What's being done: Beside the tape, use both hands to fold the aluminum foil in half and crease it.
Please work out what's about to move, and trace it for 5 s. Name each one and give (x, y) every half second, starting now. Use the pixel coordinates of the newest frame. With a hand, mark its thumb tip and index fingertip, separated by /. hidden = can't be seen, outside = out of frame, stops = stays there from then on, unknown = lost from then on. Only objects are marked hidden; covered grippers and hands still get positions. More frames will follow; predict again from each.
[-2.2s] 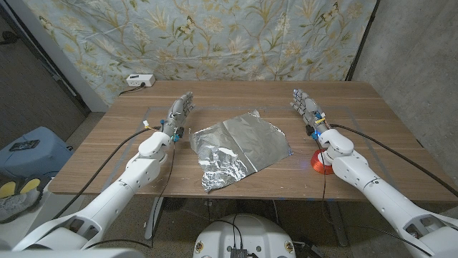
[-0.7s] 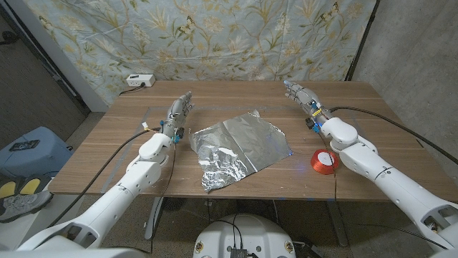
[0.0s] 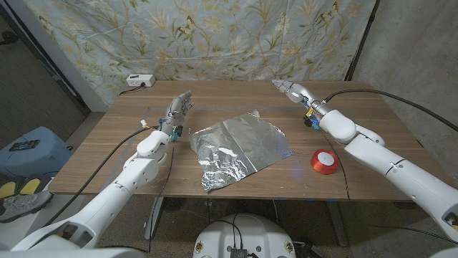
left robot hand: (192, 104)/(190, 91) (191, 102)/(188, 90) (186, 98)/(184, 86) (183, 95)/(182, 83) (181, 95)/(182, 82) (182, 96)/(185, 85) (184, 97)/(187, 87) (183, 102)/(188, 93) (181, 109)/(187, 100) (180, 112)/(185, 104) (178, 115)/(184, 106)
right robot hand: (280, 90)/(272, 81) (275, 94)/(267, 86) (268, 97)/(263, 90) (263, 102)/(260, 97) (259, 109)/(257, 105) (258, 115)/(254, 113) (260, 120)/(256, 117) (263, 125)/(261, 120) (264, 129)/(263, 124) (264, 131)/(262, 127) (264, 133)/(262, 130)

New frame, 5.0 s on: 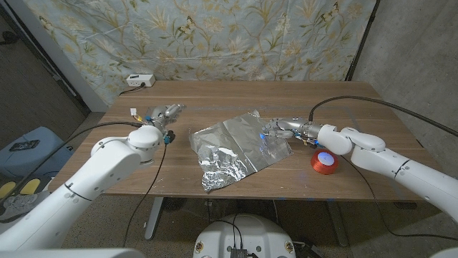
left robot hand: (178, 115)/(184, 106) (178, 119)/(184, 111) (180, 124)/(186, 115) (183, 125)/(188, 117) (183, 125)/(189, 118) (181, 125)/(187, 118) (180, 124)/(187, 117) (181, 122)/(187, 116) (181, 120)/(188, 115) (181, 120)/(188, 116) (182, 124)/(188, 121)

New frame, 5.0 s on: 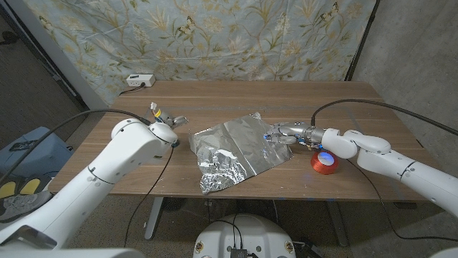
left robot hand: (182, 124)/(188, 121) (184, 128)/(190, 127) (188, 130)/(192, 128) (191, 133)/(196, 128) (192, 135)/(198, 129) (192, 136)/(199, 131) (193, 136)/(198, 131) (194, 137)/(199, 133) stops

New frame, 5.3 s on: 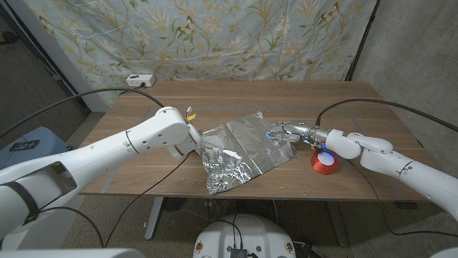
aluminum foil sheet: (242, 150) (243, 150) (244, 150) (248, 150) (249, 149) (251, 147) (251, 146) (252, 144) (253, 143) stops
left robot hand: (198, 138)/(201, 134) (200, 138)/(203, 133) (200, 136)/(204, 131) (202, 130)/(206, 125) (204, 125)/(207, 120) (206, 121)/(209, 116) (208, 118)/(211, 113) (210, 114)/(213, 109) (211, 111)/(215, 106) (214, 108)/(218, 103) (217, 105)/(221, 100)

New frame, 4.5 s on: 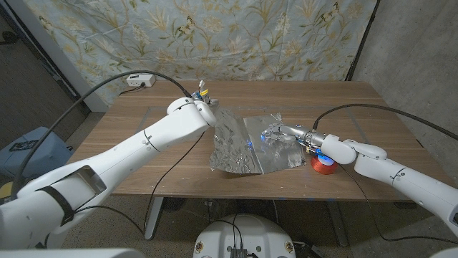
left robot hand: (214, 108)/(218, 103) (217, 105)/(221, 100) (219, 102)/(223, 97) (222, 99)/(226, 94) (225, 96)/(229, 92) (230, 94)/(235, 90) (235, 92)/(240, 89) (242, 93)/(246, 89) (248, 94)/(251, 91) (253, 94)/(254, 90) (257, 94)/(256, 90)

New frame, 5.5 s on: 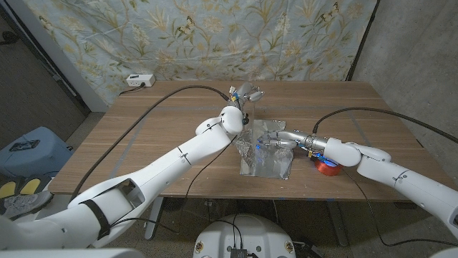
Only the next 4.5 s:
aluminum foil sheet: (261, 140) (262, 140) (263, 140) (264, 144) (262, 148) (261, 149) (259, 150) stops
left robot hand: (262, 93)/(259, 89) (267, 93)/(263, 89) (270, 95)/(265, 90) (274, 100)/(270, 94) (277, 103)/(274, 99) (278, 104)/(276, 101) (278, 99)/(275, 94) (277, 95)/(273, 88) stops
right robot hand: (263, 142)/(259, 139) (263, 143)/(260, 140) (264, 143)/(260, 140) (266, 144)/(263, 140) (265, 147)/(264, 141) (268, 148)/(266, 141) (270, 145)/(267, 137) (271, 140)/(268, 132) (273, 137)/(268, 129) (274, 135)/(270, 127)

